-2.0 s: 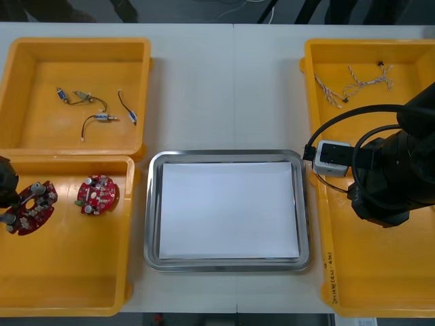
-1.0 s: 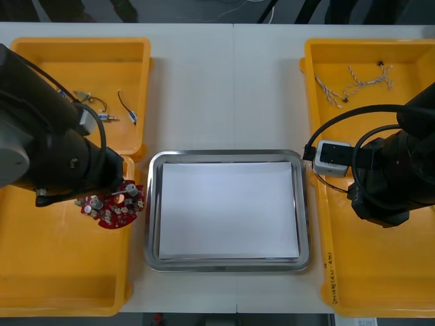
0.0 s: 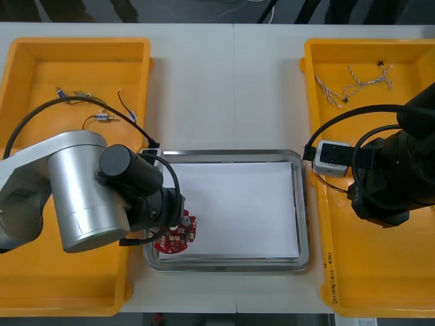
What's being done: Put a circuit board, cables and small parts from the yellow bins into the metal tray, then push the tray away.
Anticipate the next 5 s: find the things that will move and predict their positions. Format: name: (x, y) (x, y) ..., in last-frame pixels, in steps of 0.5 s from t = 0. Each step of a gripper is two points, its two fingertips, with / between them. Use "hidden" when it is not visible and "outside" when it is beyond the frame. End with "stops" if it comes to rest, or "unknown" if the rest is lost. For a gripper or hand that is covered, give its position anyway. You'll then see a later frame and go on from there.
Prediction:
red round circuit board: (173, 231) (180, 234) (182, 233) stops
multicoloured wire harness: (351, 174) (351, 174) (351, 174) (351, 174) (351, 174) (328, 178) (302, 186) (272, 200) (266, 209) (262, 216) (260, 222)
left gripper: (173, 223)/(177, 213) (180, 228)/(184, 217) (177, 225)/(185, 213) (174, 223)/(187, 209) (171, 220)/(189, 206) (131, 189)/(154, 177) (90, 163)/(117, 154) (45, 147)/(75, 139) (45, 124)/(74, 122) (46, 110)/(74, 107) (63, 106)/(82, 104)
right gripper: (356, 193)/(356, 189) (356, 193)/(356, 189) (356, 193)/(356, 189) (356, 193)/(356, 189) (356, 193)/(356, 189) (333, 198)/(333, 194) (306, 206)/(306, 202) (274, 218)/(274, 214) (267, 226)/(267, 222) (261, 232)/(261, 228) (259, 238)/(259, 234)

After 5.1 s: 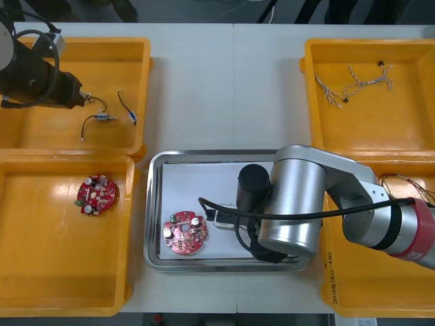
small blue solenoid with black lead: (99, 122) (99, 122) (99, 122) (99, 122) (97, 119) (91, 120) (81, 121) (77, 122) stops
left gripper: (67, 105)/(84, 103) (80, 111)/(92, 115) (88, 114)/(97, 126) (88, 115)/(94, 128) (90, 119)/(93, 124) (84, 120)/(87, 124) (74, 121)/(77, 125) (68, 120)/(74, 125) (63, 116)/(77, 121) (52, 111)/(71, 114) (41, 107)/(66, 107)
right gripper: (258, 239)/(259, 235) (257, 244)/(258, 240) (256, 246)/(259, 238) (249, 249)/(259, 230) (257, 192)/(269, 170) (294, 128)/(305, 106) (348, 88)/(358, 67) (385, 81)/(395, 61) (394, 77)/(407, 62) (399, 63)/(418, 58) (403, 48)/(430, 54)

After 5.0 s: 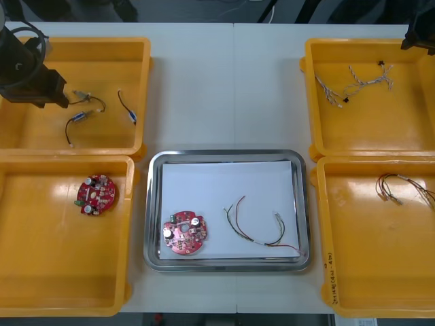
small blue solenoid with black lead: (77, 123) (76, 124) (75, 124) (78, 125) (78, 125) (73, 121) (70, 109) (102, 105) (153, 127) (175, 162) (186, 180)
left gripper: (41, 107)/(66, 107) (56, 111)/(78, 112) (69, 114)/(87, 118) (72, 116)/(83, 119) (71, 116)/(79, 119) (65, 112)/(73, 114) (61, 100)/(69, 103) (91, 95)/(100, 97) (142, 115)/(151, 117) (166, 150)/(175, 152) (177, 170)/(186, 172)
right gripper: (403, 48)/(430, 54) (403, 51)/(429, 57) (404, 54)/(428, 61) (389, 61)/(407, 71) (381, 68)/(394, 80) (382, 74)/(391, 86) (381, 76)/(390, 87) (381, 80)/(387, 88) (378, 82)/(381, 87) (379, 82)/(382, 86) (388, 83)/(390, 87)

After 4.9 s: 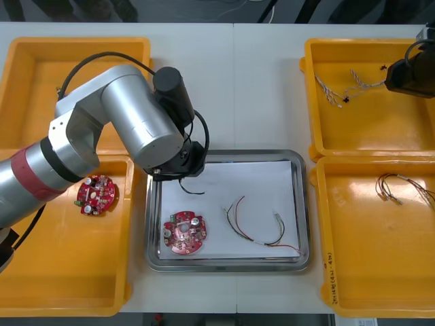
small blue solenoid with black lead: (186, 179) (187, 186) (188, 192) stops
white twisted cable: (372, 83) (380, 90) (385, 97) (382, 103) (374, 105) (372, 111) stops
left gripper: (177, 168)/(186, 170) (178, 178)/(187, 180) (178, 185)/(189, 187) (172, 182)/(192, 185) (156, 171)/(182, 171) (131, 153)/(161, 149) (114, 134)/(142, 127) (99, 122)/(126, 112) (94, 112)/(119, 100) (95, 104)/(117, 89) (101, 103)/(121, 89)
right gripper: (385, 82)/(388, 86) (397, 88)/(400, 91) (407, 94)/(409, 97) (401, 99)/(403, 103) (390, 103)/(392, 106) (389, 111)/(394, 115) (387, 111)/(405, 116) (389, 89)/(414, 101) (387, 83)/(407, 101) (384, 91)/(398, 110) (379, 95)/(387, 116)

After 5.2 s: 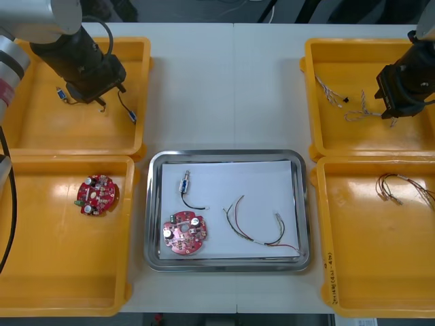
small blue solenoid with black lead: (128, 110) (126, 111) (125, 112) (124, 113) (118, 115) (112, 116) (108, 118) stops
white twisted cable: (372, 111) (372, 111) (372, 111) (372, 111) (378, 107) (384, 104) (390, 85) (387, 77) (352, 109) (309, 150) (281, 173)
left gripper: (104, 105)/(124, 92) (107, 107)/(124, 97) (110, 109)/(123, 103) (113, 111)/(122, 108) (108, 111)/(116, 108) (103, 111)/(110, 109) (96, 114)/(109, 109) (89, 116)/(109, 107) (78, 110)/(102, 101) (71, 107)/(96, 98) (72, 114)/(98, 105)
right gripper: (377, 96)/(383, 117) (375, 99)/(381, 120) (372, 102)/(379, 122) (370, 105)/(377, 124) (379, 103)/(384, 115) (388, 100)/(392, 106) (396, 79)/(400, 83) (393, 69)/(397, 73) (358, 105)/(361, 109) (314, 147)/(317, 151) (285, 169)/(288, 174)

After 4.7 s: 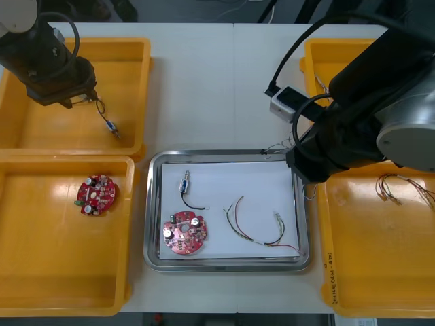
small blue solenoid with black lead: (107, 120) (107, 120) (107, 120) (107, 120) (107, 120) (106, 122) (106, 123) (103, 117) (96, 103) (93, 85) (130, 80)
white twisted cable: (292, 165) (274, 177) (265, 182) (259, 185) (255, 187) stops
left gripper: (70, 107)/(95, 99) (74, 119)/(99, 108) (82, 126)/(107, 115) (92, 132)/(115, 121) (98, 136)/(119, 126) (102, 137)/(117, 130) (105, 134)/(113, 130) (103, 128)/(112, 123) (96, 114)/(107, 108) (93, 97)/(105, 90) (128, 92)/(141, 85)
right gripper: (296, 162)/(300, 166) (277, 174)/(279, 179) (267, 179)/(269, 184) (260, 182)/(260, 186) (256, 183)/(256, 188) (255, 182)/(254, 189) (257, 177)/(254, 193) (274, 156)/(277, 176) (311, 114)/(332, 130) (377, 122)/(400, 134) (418, 144)/(431, 156)

